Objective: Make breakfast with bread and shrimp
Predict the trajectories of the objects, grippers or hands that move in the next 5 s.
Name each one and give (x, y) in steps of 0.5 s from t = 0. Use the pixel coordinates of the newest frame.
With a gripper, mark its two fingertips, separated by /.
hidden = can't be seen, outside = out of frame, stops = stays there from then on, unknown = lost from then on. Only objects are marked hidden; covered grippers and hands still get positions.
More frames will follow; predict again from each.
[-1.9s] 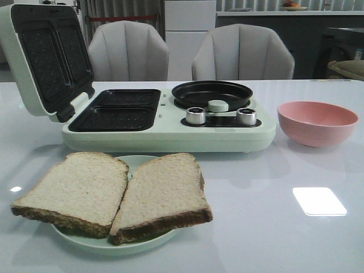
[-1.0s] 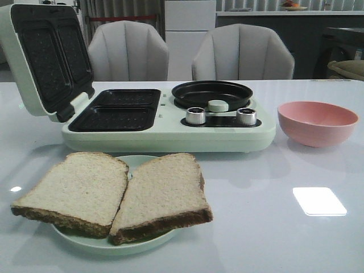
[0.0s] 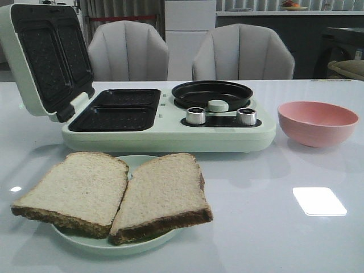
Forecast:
bread slice: (74, 192) (74, 192) (74, 192) (74, 192) (74, 192) (74, 192) (74, 192) (74, 192) (80, 188) (82, 150) (83, 106)
robot's left gripper: outside outside outside outside outside (20, 179)/outside (47, 192)/(20, 242) (53, 190)/(29, 233) (50, 202)/(41, 219) (42, 187)/(35, 200) (37, 132)/(32, 146)

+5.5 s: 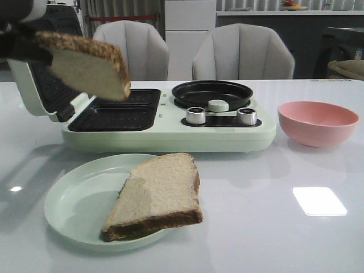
bread slice: (84, 65) (122, 34) (130, 57) (127, 82) (125, 93) (125, 93) (124, 96) (122, 99) stops
robot's left gripper: (40, 40)/(39, 55) (94, 5)/(94, 16) (109, 40)/(109, 49) (106, 82)/(105, 89) (102, 92)/(102, 100) (106, 83)/(108, 106) (108, 81)/(113, 106) (99, 82)/(105, 111) (87, 42)/(99, 73) outside outside

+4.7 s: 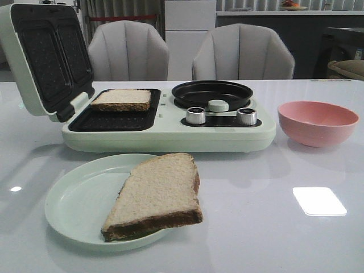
bread slice: (156, 197) (156, 197) (156, 197) (156, 197) (156, 197) (156, 197) (156, 197) (156, 197) (156, 197) (154, 197) (145, 174)
robot's right gripper: outside outside outside outside outside outside (352, 81)/outside (241, 104)/(268, 128) (194, 160)/(219, 180) (174, 169)/(198, 190) (168, 165)/(181, 177)

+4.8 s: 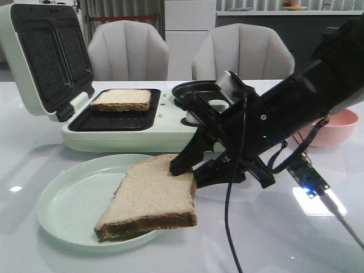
bread slice: (151, 197) (138, 145) (124, 93) (113, 78) (114, 96) (118, 108) stops
robot's right gripper: (173, 173)/(189, 187) (174, 139)/(186, 153) (145, 55)/(155, 69) (130, 50)/(139, 62) (121, 71)/(136, 86) (136, 59)/(161, 73) (181, 19)/(209, 21) outside outside outside outside

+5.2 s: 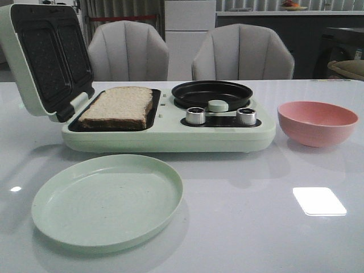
green sandwich maker lid: (47, 60) (47, 60) (47, 60) (47, 60) (47, 60) (47, 60) (50, 59) (61, 57) (90, 73) (113, 95) (113, 94)
robot's left gripper: outside outside outside outside outside outside (16, 50)/(28, 24) (44, 28)/(50, 11) (101, 28)/(108, 14) (148, 72)/(160, 66) (149, 77)/(170, 71)

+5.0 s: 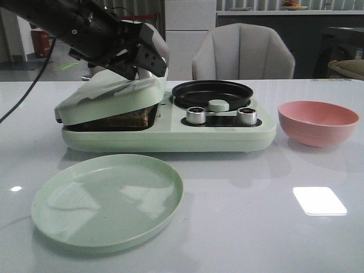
robot's left gripper: (149, 78)/(171, 72) (97, 3)/(118, 1) outside outside outside outside outside outside stops
robot's right gripper: outside outside outside outside outside outside outside outside outside outside (345, 94)/outside

